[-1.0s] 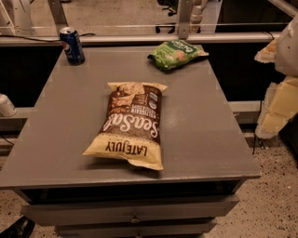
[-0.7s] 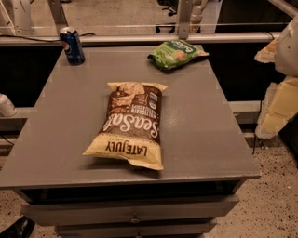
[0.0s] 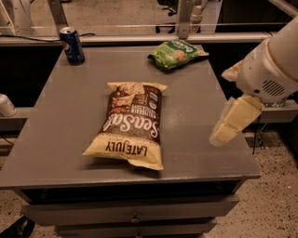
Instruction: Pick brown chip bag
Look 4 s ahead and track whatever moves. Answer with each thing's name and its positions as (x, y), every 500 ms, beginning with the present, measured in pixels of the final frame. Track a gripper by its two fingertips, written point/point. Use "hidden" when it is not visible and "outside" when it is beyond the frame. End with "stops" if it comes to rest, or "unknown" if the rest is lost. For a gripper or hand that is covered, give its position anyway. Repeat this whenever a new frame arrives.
brown chip bag: (131, 125) (131, 125) (131, 125) (131, 125) (130, 123) (129, 120) (127, 118) (139, 110) (153, 96)
robot gripper: (214, 142)/(223, 75) (177, 143)/(191, 82) (153, 148)/(170, 88) (135, 154)/(153, 94) (128, 148)/(143, 102) (128, 137)/(138, 110) (131, 130)/(136, 117) (143, 110)/(149, 101) (156, 88)/(162, 80)

